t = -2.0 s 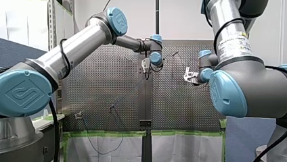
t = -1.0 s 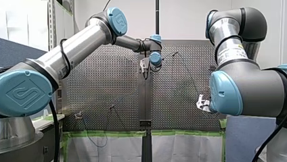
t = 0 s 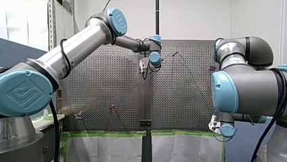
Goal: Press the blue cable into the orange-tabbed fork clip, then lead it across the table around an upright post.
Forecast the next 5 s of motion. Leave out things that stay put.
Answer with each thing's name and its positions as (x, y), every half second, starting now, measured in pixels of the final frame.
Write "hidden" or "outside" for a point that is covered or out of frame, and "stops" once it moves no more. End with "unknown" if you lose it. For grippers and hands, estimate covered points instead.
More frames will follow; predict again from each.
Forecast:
robot's left gripper: (158, 64) (157, 65) (160, 62) (158, 64) (157, 68) (155, 67) (158, 66) (163, 54) (168, 42) (173, 48) (172, 48)
robot's right gripper: (226, 129) (228, 134) (227, 133) (227, 134) stops

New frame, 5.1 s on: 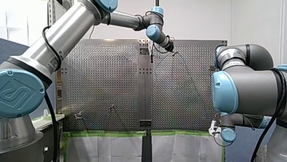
robot's left gripper: (172, 48) (173, 50) (170, 51) (169, 50) (168, 50) (167, 50) (166, 50) (162, 41) (159, 31) (154, 21) (151, 20)

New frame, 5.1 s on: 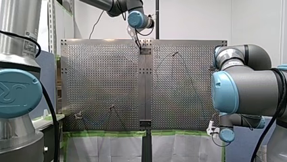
robot's left gripper: (151, 22) (151, 37) (149, 53) (145, 65) (139, 76) (132, 82) (123, 91) (121, 93) stops

